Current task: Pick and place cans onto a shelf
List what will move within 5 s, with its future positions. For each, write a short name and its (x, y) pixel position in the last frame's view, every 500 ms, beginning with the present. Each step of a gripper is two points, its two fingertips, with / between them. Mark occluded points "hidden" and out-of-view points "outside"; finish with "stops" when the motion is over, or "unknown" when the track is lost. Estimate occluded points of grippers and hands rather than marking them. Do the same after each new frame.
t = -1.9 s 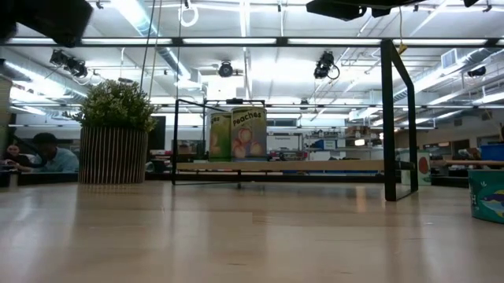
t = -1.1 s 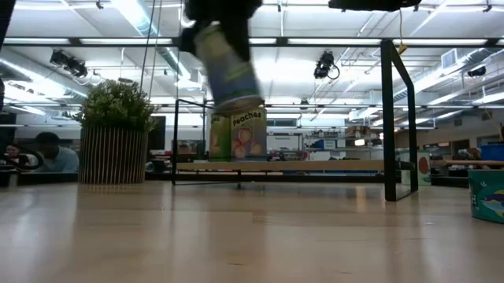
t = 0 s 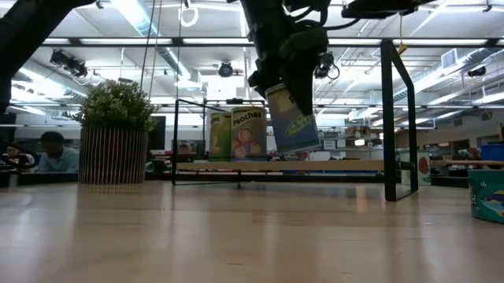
blue and yellow peas can: (291, 118) (295, 126) (295, 126) (298, 125) (298, 126) (296, 127) (293, 127) (295, 127) stops
robot's left gripper: (289, 120)/(309, 114) (292, 129)/(312, 125) (293, 128)/(312, 125) (296, 127)/(316, 124) (297, 126)/(319, 123) (297, 125)/(318, 124) (295, 123)/(315, 125) (297, 123)/(317, 124) (300, 121)/(321, 123) (298, 121)/(321, 123) (307, 113)/(330, 114)

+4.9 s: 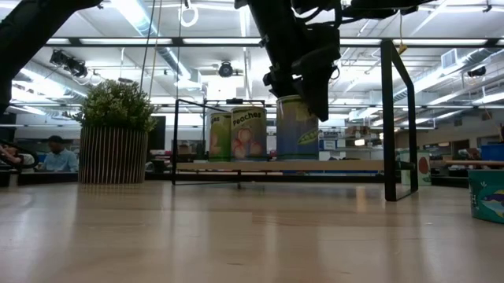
robot's left gripper: (304, 118)/(326, 120) (296, 80)/(315, 80) (253, 18)/(268, 21) (239, 2)/(252, 12) (192, 11)/(208, 31) (147, 29)/(163, 38) (168, 28)/(184, 8) outside (180, 16)/outside (154, 38)/(127, 11) (150, 53)/(123, 27)
robot's right gripper: (350, 6)/(341, 14) (352, 4)/(345, 11) (350, 6)/(336, 16) (308, 24)/(298, 31) (289, 49)/(283, 52) (272, 41)/(268, 53) (290, 59)/(282, 69) (297, 77)/(282, 73) (294, 99)/(284, 84) (290, 97)/(285, 84) (282, 83)/(284, 75)

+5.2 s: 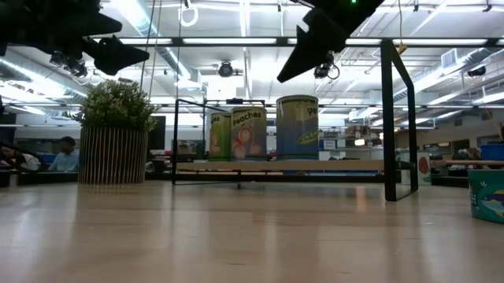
blue and yellow peas can: (298, 127) (298, 127) (300, 130) (302, 134) (294, 136) (274, 137) (272, 137) (270, 137) (267, 138) stops
robot's left gripper: (150, 55)/(123, 27) (152, 41)/(126, 9) (152, 45)/(126, 14) stops
robot's right gripper: (280, 81)/(286, 75) (292, 92)/(294, 76) (297, 119)/(297, 100) (312, 130)/(311, 110) (319, 133)/(319, 113) (292, 127)/(296, 110) (284, 124)/(289, 108) (283, 124)/(287, 109) (275, 122)/(282, 110) (268, 99)/(275, 90) (258, 110)/(261, 93)

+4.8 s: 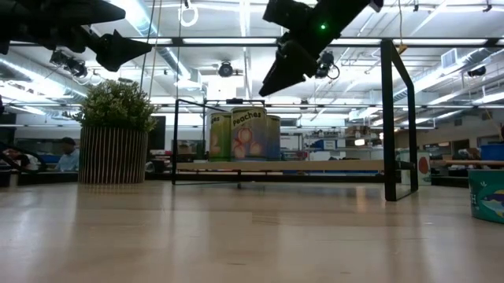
robot's left gripper: (152, 47)/(127, 14) (152, 47)/(127, 14) (152, 48)/(127, 16) (152, 50)/(126, 18) (152, 51)/(126, 18) (152, 49)/(127, 21) (154, 25)/(129, 11) outside outside outside outside
robot's right gripper: (261, 95)/(264, 84) (254, 121)/(257, 100) (258, 117)/(260, 97) (298, 35)/(294, 40) (368, 6)/(363, 17) (399, 13)/(390, 27) (487, 0)/(469, 36) outside outside outside outside

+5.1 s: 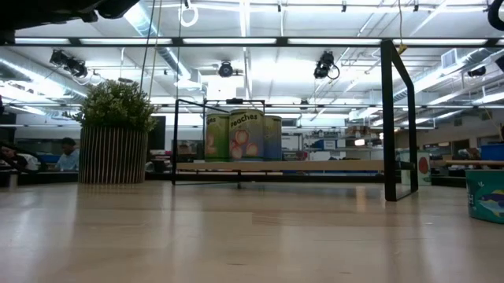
red and white tomato can: hidden hidden hidden (326, 35) (304, 117) (299, 145) stops
robot's right gripper: outside outside outside/(502, 22) (320, 35)/(326, 49) (298, 120)/(307, 124) (294, 148)/(302, 148) (294, 127)/(302, 126) (291, 43)/(295, 54) outside outside outside

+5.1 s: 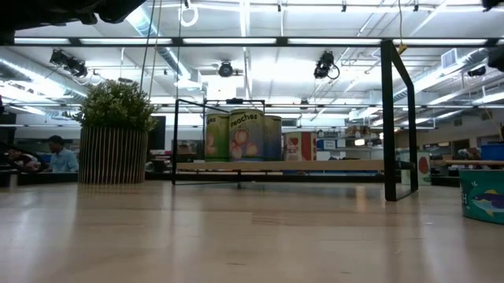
pink and green peas can: hidden hidden hidden hidden (271, 117) (273, 134) (281, 142) stops
robot's right gripper: outside outside outside outside (258, 97)/(271, 106) (261, 132)/(275, 132) (265, 138)/(280, 135) (258, 90)/(270, 91) (317, 56)/(315, 51) (345, 4)/(350, 9) (367, 67)/(384, 66)

